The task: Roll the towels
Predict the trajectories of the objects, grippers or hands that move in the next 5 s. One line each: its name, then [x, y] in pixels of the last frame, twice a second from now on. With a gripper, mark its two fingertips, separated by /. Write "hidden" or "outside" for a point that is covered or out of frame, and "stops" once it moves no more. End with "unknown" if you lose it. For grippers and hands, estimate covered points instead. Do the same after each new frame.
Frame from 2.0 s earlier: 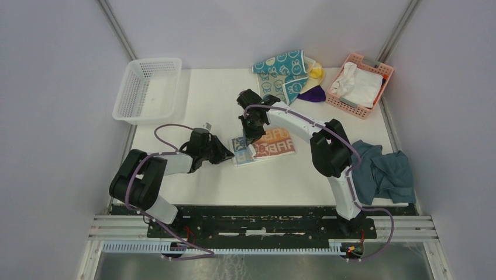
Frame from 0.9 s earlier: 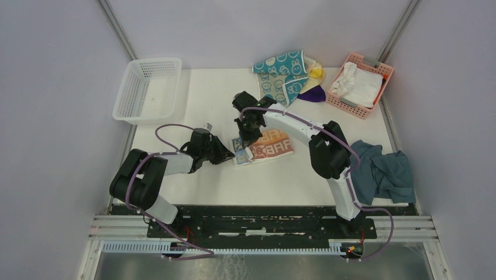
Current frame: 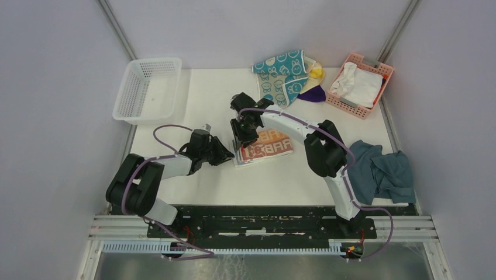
orange lettered towel: [262, 146] [262, 146] [262, 146] [262, 146] [262, 147] [258, 147] [251, 146] [243, 147] [244, 147] [247, 145] [250, 144]
robot's left gripper: [230, 157]/[233, 155] [222, 153]/[229, 149] [243, 146]/[248, 143] [233, 160]/[237, 157] [240, 133]/[244, 129] [233, 150]/[235, 147] [237, 126]/[245, 120] [219, 125]/[232, 118] [220, 145]/[232, 139] [239, 130]/[252, 125] [207, 127]/[223, 119]
robot's right gripper: [237, 148]/[243, 147] [262, 132]/[270, 132] [277, 142]/[282, 145] [281, 142]/[285, 147] [272, 119]/[275, 124] [273, 126]/[276, 131] [270, 143]/[274, 147] [268, 140]/[276, 140] [260, 161]/[269, 160] [255, 165]/[263, 163] [259, 157]/[268, 151]

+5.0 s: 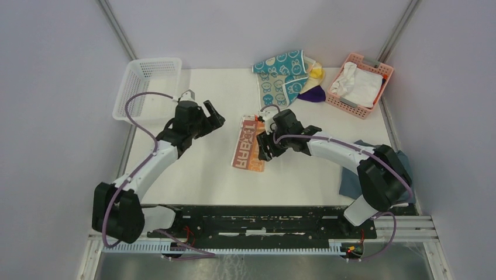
robot's left gripper: [208, 127]/[223, 119] [188, 143]/[205, 133] [202, 161]/[217, 151] [218, 168]/[231, 158] [222, 168]/[235, 157] [225, 168]/[236, 157] [225, 168]/[235, 157] [226, 166]/[232, 158] [226, 161]/[226, 161] stops
robot's right gripper: [259, 157]/[268, 151] [260, 143]/[273, 131] [254, 145]/[267, 133] [250, 157]/[261, 144] [252, 171]/[258, 159] [254, 172]/[257, 165] [249, 169]/[250, 168] [245, 171]/[246, 170] [244, 172]/[247, 168] [234, 168]/[238, 160] [238, 177]/[242, 168]

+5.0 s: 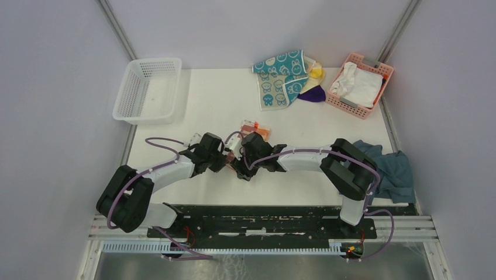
robot's left gripper: [227, 161]/[227, 161] [227, 161]/[227, 161] [223, 162]/[226, 159] [214, 165]/[220, 156] [220, 171]/[226, 164] [225, 168]/[230, 161] [228, 164]/[232, 158] [230, 163]/[232, 159] stops
robot's right gripper: [238, 177]/[243, 168] [242, 174]/[244, 169] [243, 173]/[243, 173] [244, 172]/[244, 172] [243, 171]/[243, 171] [243, 172]/[243, 172] [243, 171]/[243, 171] [247, 168]/[250, 166] [244, 171]/[246, 166] [249, 170]/[251, 164] [251, 167]/[253, 163]

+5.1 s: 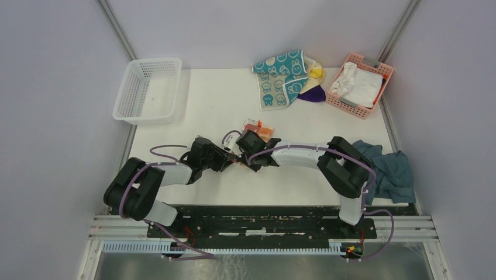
orange lettered towel: [253, 145] [253, 146] [247, 158] [249, 161] [252, 159] [253, 156] [253, 155] [253, 151] stops
robot's left gripper: [232, 161]/[235, 157] [233, 160]/[236, 154] [230, 165]/[232, 164] [220, 169]/[226, 160] [223, 170]/[231, 161] [232, 170]/[239, 161] [236, 167]/[239, 162] stops
robot's right gripper: [251, 166]/[253, 163] [249, 167]/[249, 167] [245, 177]/[245, 177] [253, 180]/[253, 180] [256, 178]/[256, 178] [255, 175]/[255, 175] [255, 172]/[256, 173] [258, 167]/[263, 163] [253, 172]/[257, 163] stops

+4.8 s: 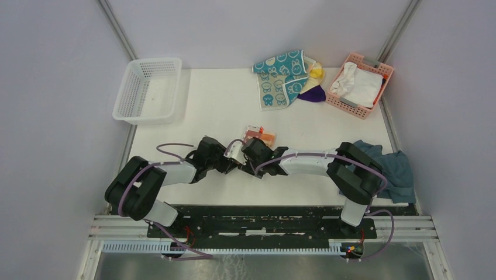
orange lettered towel: [254, 149] [251, 151] [247, 157] [247, 158] [248, 158] [249, 157] [251, 154] [249, 153] [248, 156] stops
robot's left gripper: [237, 164]/[241, 158] [231, 167]/[237, 157] [225, 171]/[232, 160] [229, 166]/[234, 159] [231, 164]/[235, 158] [232, 164]/[236, 157] [233, 163]/[237, 156] [229, 165]/[235, 156] [225, 167]/[231, 157] [235, 160]/[240, 150] [240, 157]/[243, 153]
robot's right gripper: [253, 171]/[256, 164] [250, 170]/[251, 169] [246, 173]/[247, 173] [247, 172]/[248, 172] [252, 163]/[257, 159] [247, 173]/[250, 165] [247, 175]/[250, 168] [247, 168]/[247, 168] [250, 170]/[250, 170] [255, 168]/[255, 168] [257, 167]/[257, 167]

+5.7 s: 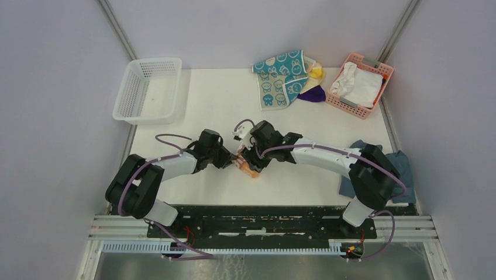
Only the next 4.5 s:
orange lettered towel: [249, 159] [249, 156] [247, 156] [243, 158] [241, 160] [242, 157] [244, 156] [244, 156] [241, 155] [239, 153]
robot's left gripper: [234, 160]/[236, 158] [231, 163]/[232, 160] [228, 164]/[231, 161] [221, 165]/[228, 156] [221, 167]/[228, 157] [226, 167]/[232, 159] [230, 161]/[236, 154] [231, 161]/[237, 153] [232, 160]/[237, 152] [224, 162]/[229, 152]
robot's right gripper: [251, 167]/[256, 160] [241, 179]/[245, 169] [244, 175]/[246, 170] [246, 170]/[246, 170] [243, 169]/[243, 169] [243, 165]/[244, 166] [247, 157]/[252, 155] [243, 169]/[247, 160] [244, 165]/[249, 156] [242, 159]/[242, 159]

